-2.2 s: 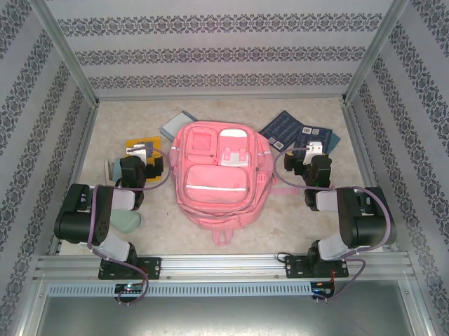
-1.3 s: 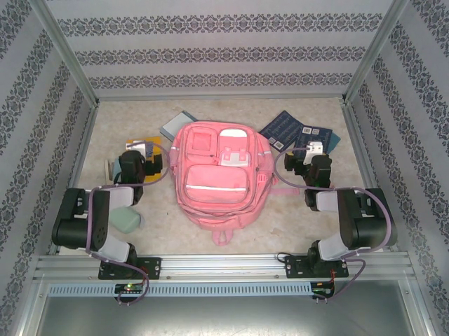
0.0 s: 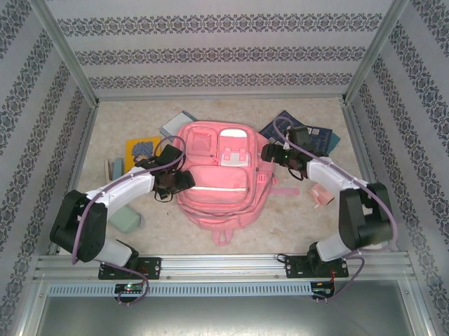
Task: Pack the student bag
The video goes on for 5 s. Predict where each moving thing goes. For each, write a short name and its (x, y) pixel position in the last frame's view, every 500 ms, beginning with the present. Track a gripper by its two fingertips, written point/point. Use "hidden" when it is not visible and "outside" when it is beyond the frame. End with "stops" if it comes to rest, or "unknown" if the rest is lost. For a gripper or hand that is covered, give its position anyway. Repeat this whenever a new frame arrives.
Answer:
pink backpack: (222, 175) (220, 174) (213, 171) (208, 168) (207, 165) (209, 163) (218, 156) (221, 151) stops
small grey notebook: (180, 127) (180, 125) (181, 120) (183, 115) (184, 111) (185, 111) (187, 109) stops
robot's left gripper: (172, 192)/(190, 185) (182, 187)/(185, 186) (171, 172)/(172, 172) (168, 149)/(168, 149) (160, 154)/(172, 151) (157, 202)/(170, 194) (171, 177)/(172, 176) (166, 159)/(177, 155) (172, 164)/(189, 158) (199, 191)/(213, 184) (208, 192)/(214, 189)
robot's right gripper: (266, 153)/(286, 158) (267, 157)/(268, 157) (263, 161)/(263, 161) (256, 170)/(256, 170) (256, 170)/(256, 170) (256, 169)/(256, 169) (262, 170)/(262, 170) (254, 173)/(260, 175) (251, 169)/(263, 171) (247, 187)/(255, 185) (246, 196)/(248, 195)

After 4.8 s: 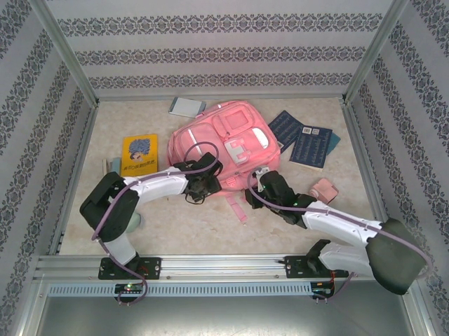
pink backpack: (222, 149) (222, 149) (222, 148) (222, 148) (222, 146) (221, 146) (221, 146) (212, 144) (209, 144) stops
robot's left gripper: (203, 195)/(216, 189) (209, 190)/(213, 189) (209, 188)/(212, 187) (209, 189)/(213, 188) (209, 188)/(213, 187) (205, 184)/(209, 183) (209, 194)/(215, 193) (202, 191)/(207, 190) (218, 194)/(224, 194) stops
robot's right gripper: (247, 191)/(251, 190) (244, 195)/(246, 194) (249, 189)/(254, 188) (241, 196)/(244, 194) (241, 192)/(245, 189) (247, 175)/(255, 174) (258, 165)/(267, 169) (252, 174)/(252, 174) (250, 176)/(250, 176) stops

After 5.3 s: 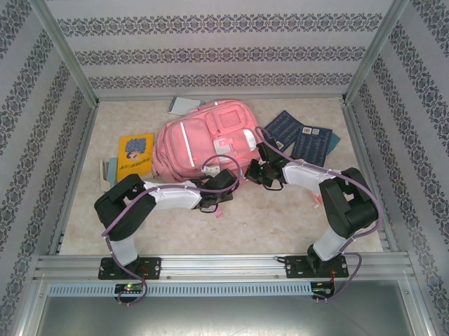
robot's left gripper: (220, 191)/(224, 190) (221, 191)/(222, 190) (205, 186)/(205, 186) (186, 192)/(201, 186) (196, 184)/(197, 184) (200, 184)/(205, 184) (207, 187)/(214, 186) (217, 187)/(224, 187) (220, 184)/(226, 185) (218, 183)/(218, 183) (189, 182)/(190, 182)
robot's right gripper: (248, 177)/(248, 177) (247, 177)/(247, 177) (252, 176)/(252, 176) (252, 176)/(252, 176) (252, 168)/(252, 168) (254, 169)/(254, 169) (252, 168)/(252, 168) stops

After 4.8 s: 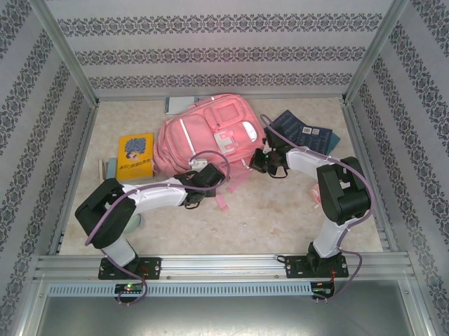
pink backpack: (209, 139) (210, 140) (219, 147) (223, 150) (228, 150) (232, 152) (233, 156) (234, 158) (235, 159) (238, 159) (244, 157)
dark blue book: (285, 130) (285, 130) (288, 128) (290, 128) (291, 128) (292, 127) (293, 127) stops
robot's left gripper: (203, 185)/(203, 185) (187, 182)/(188, 182) (219, 194)/(220, 194) (233, 200)/(234, 200) (221, 198)/(221, 199) (184, 184)/(185, 184) (201, 197)/(202, 197) (234, 205)/(234, 205) (235, 207)/(235, 208) (230, 207)/(231, 207) (206, 189)/(207, 189)
robot's right gripper: (252, 166)/(252, 166) (254, 164)/(254, 164) (261, 153)/(269, 158) (245, 179)/(254, 185) (252, 180)/(252, 180) (262, 176)/(262, 176) (271, 158)/(272, 159) (275, 163)/(284, 168) (252, 197)/(263, 204) (260, 198)/(260, 198) (279, 192)/(279, 192)

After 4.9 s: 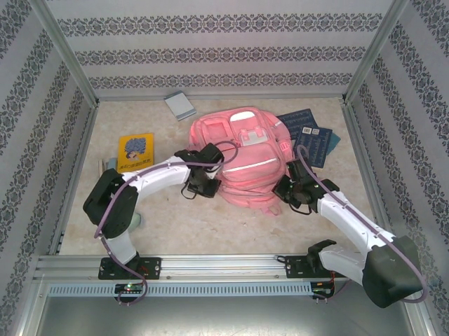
yellow book: (135, 156) (135, 156) (135, 156) (135, 156) (135, 156) (135, 156) (135, 156) (147, 161) (173, 177) stops
robot's left gripper: (210, 194)/(210, 194) (197, 170)/(197, 171) (188, 164)/(196, 165) (191, 156)/(207, 157) (206, 140)/(220, 143) (174, 146)/(192, 145) (140, 162)/(148, 159) (156, 167)/(161, 164) (174, 185)/(185, 177) (148, 188)/(161, 179) (155, 192)/(166, 184)
robot's right gripper: (278, 192)/(278, 192) (282, 196)/(282, 196) (280, 197)/(285, 200) (275, 178)/(283, 183) (269, 174)/(278, 179) (248, 166)/(258, 169) (222, 162)/(233, 164) (215, 161)/(226, 162) (202, 166)/(213, 166) (186, 172)/(196, 171) (186, 178)/(195, 177)

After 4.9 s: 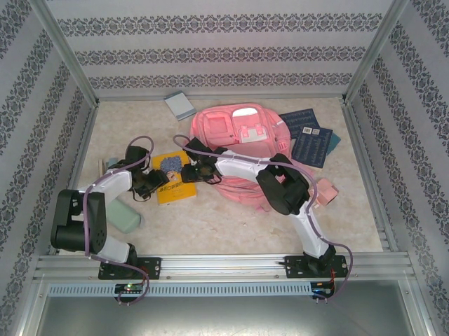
pink backpack: (241, 153) (241, 153) (241, 153) (241, 153) (241, 153) (229, 158) (212, 158) (210, 158) (210, 158) (208, 154) (207, 151)
yellow book: (173, 177) (175, 177) (175, 173) (174, 167) (168, 161) (160, 151) (149, 150) (130, 151) (130, 151) (137, 146) (140, 142)
robot's left gripper: (154, 191)/(165, 183) (159, 190)/(168, 183) (166, 185)/(172, 179) (168, 182)/(170, 180) (163, 172)/(165, 170) (158, 165)/(160, 163) (146, 164)/(149, 163) (133, 165)/(135, 163) (133, 166)/(136, 164) (138, 163)/(140, 161) (145, 161)/(147, 159)
robot's right gripper: (186, 178)/(196, 177) (186, 178)/(193, 177) (187, 176)/(194, 175) (188, 175)/(197, 174) (240, 162)/(252, 160) (233, 185)/(242, 182) (191, 176)/(201, 172) (186, 185)/(193, 174) (191, 179)/(192, 177) (188, 154)/(188, 154) (197, 121)/(197, 121)

